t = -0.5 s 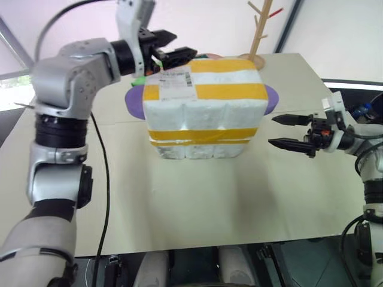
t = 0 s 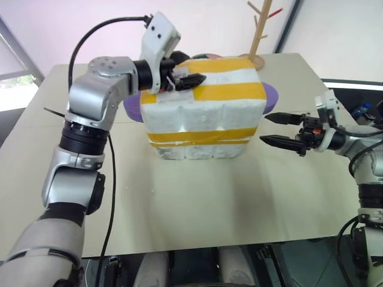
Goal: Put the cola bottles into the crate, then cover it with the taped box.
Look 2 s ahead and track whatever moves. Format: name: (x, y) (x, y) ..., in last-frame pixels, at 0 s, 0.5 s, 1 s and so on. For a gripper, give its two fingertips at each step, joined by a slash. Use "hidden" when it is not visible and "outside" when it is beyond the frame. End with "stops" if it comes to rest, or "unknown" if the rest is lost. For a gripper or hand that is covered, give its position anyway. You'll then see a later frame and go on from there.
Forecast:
left gripper: (191, 57)/(206, 77) (199, 55)/(214, 74) (210, 57)/(223, 75) (140, 95)/(152, 115) (70, 133)/(81, 155)
right gripper: (264, 117)/(260, 138) (263, 124)/(259, 144) (263, 127)/(259, 147) (269, 123)/(265, 144) (275, 120)/(272, 142)

